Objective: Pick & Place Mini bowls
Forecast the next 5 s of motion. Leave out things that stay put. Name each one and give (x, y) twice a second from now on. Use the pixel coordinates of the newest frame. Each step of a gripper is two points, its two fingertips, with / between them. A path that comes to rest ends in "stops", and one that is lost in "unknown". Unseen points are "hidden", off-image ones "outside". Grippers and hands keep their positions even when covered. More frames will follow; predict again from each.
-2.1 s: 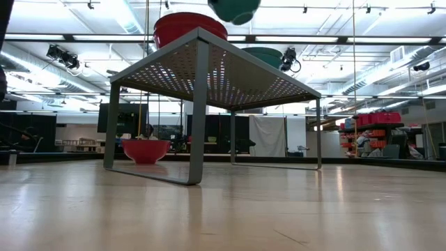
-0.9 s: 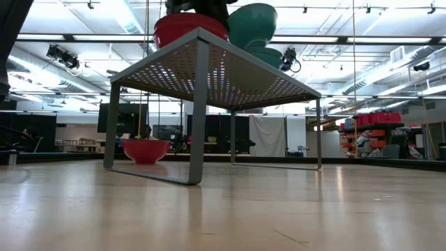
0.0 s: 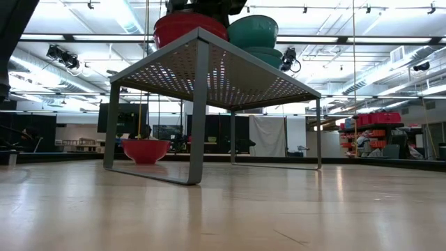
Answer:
teal mini bowl: (252, 33) (254, 39) (254, 40) (254, 42) (254, 45) (255, 49) (255, 49) (255, 47) stops
robot's left gripper: (230, 37)/(229, 38) (230, 42)/(229, 43) (231, 46)/(230, 46) (231, 46)/(229, 46) (233, 45)/(229, 46) (233, 46)/(229, 47) (234, 46)/(230, 47) (234, 42)/(230, 43) (234, 38)/(230, 39) stops

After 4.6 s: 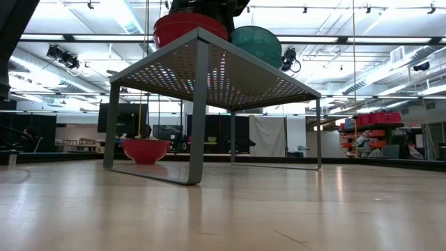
teal mini bowl: (255, 43) (255, 44) (256, 44) (255, 52) stops
robot's left gripper: (234, 38)/(230, 39) (235, 38)/(232, 39) (236, 38)/(232, 39) (239, 38)/(230, 40) (236, 30)/(228, 32) (228, 32)/(226, 31) (237, 13)/(237, 13) outside outside outside (243, 1)/(243, 1)

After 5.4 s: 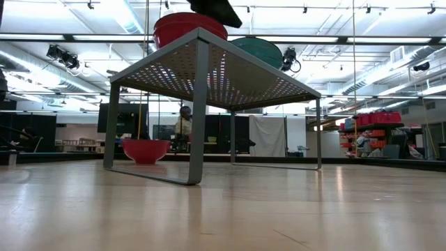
robot's left gripper: (240, 22)/(240, 22) (239, 39)/(239, 39) (238, 43)/(238, 43) (235, 45)/(235, 45) (234, 46)/(234, 46) (232, 48)/(232, 48) (232, 46)/(232, 46) (223, 25)/(223, 25) (190, 10)/(190, 9) (156, 18)/(155, 15) (133, 54)/(128, 50)

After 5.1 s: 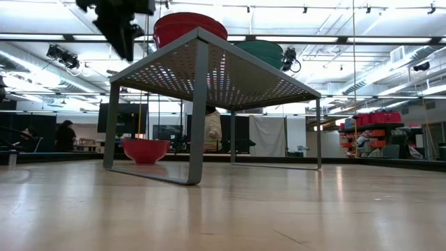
robot's left gripper: (132, 60)/(126, 57) (134, 86)/(124, 85) (134, 106)/(124, 106) (135, 120)/(125, 122) (131, 130)/(121, 132) (135, 137)/(125, 140) (129, 150)/(119, 153) (135, 146)/(125, 149) (140, 144)/(130, 147) (138, 145)/(132, 147) (136, 145)/(135, 146)

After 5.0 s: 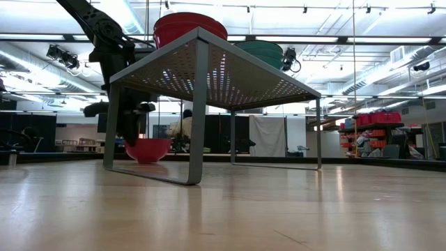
red mini bowl: (147, 150) (148, 149) (148, 140) (152, 115) (158, 81) (169, 39) (177, 6) hidden hidden hidden hidden
robot's left gripper: (136, 145)/(135, 146) (136, 145)/(136, 145) (139, 132)/(139, 132) (141, 107)/(141, 107) (152, 74)/(152, 74) (163, 36)/(162, 36) outside outside outside outside outside

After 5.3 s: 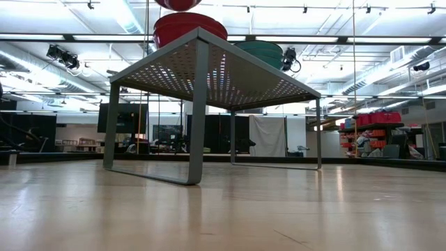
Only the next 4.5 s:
red mini bowl: (178, 1) (188, 5) (187, 15) (187, 19) (187, 17) (192, 16) (194, 19) (193, 21) stops
robot's left gripper: outside outside (160, 13)/(159, 14) (158, 19)/(157, 19) (156, 14)/(155, 14) (162, 17)/(161, 17) (164, 16)/(160, 17) (169, 17)/(160, 19) (169, 14)/(156, 17) outside

